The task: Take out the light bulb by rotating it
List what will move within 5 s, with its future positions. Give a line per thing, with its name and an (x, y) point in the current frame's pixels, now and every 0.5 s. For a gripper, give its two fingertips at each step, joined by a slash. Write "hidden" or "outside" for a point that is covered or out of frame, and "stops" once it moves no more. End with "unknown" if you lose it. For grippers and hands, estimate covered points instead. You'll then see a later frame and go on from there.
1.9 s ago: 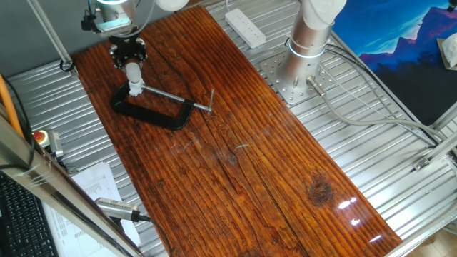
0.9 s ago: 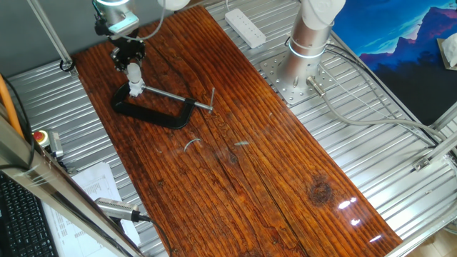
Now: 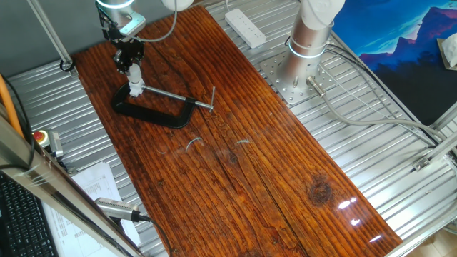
gripper: (137, 67)/(129, 74) (136, 66)/(130, 75) (136, 66)/(130, 75) (135, 66)/(130, 75) (134, 66)/(131, 76) (133, 66)/(132, 75) (132, 66)/(132, 76) (130, 67)/(131, 77) (130, 67)/(130, 77) (129, 66)/(129, 78) (127, 64)/(125, 77)

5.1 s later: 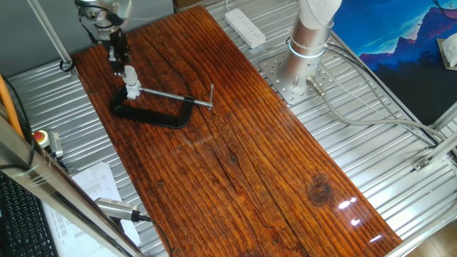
gripper: (128, 63)/(123, 76) (130, 64)/(118, 74) (132, 66)/(115, 71) (132, 70)/(115, 68) (133, 73)/(118, 68) (135, 74)/(123, 68) stops

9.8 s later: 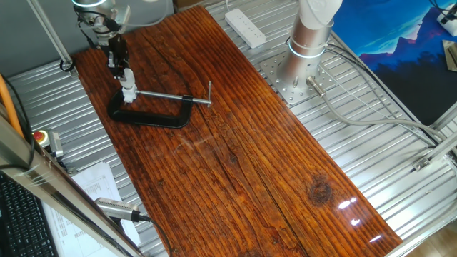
gripper: (127, 70)/(124, 80) (127, 70)/(124, 79) (127, 70)/(124, 79) (127, 68)/(122, 79) (125, 70)/(118, 77) (124, 71)/(114, 76) (121, 70)/(109, 73) (121, 70)/(110, 71) (131, 71)/(114, 70) stops

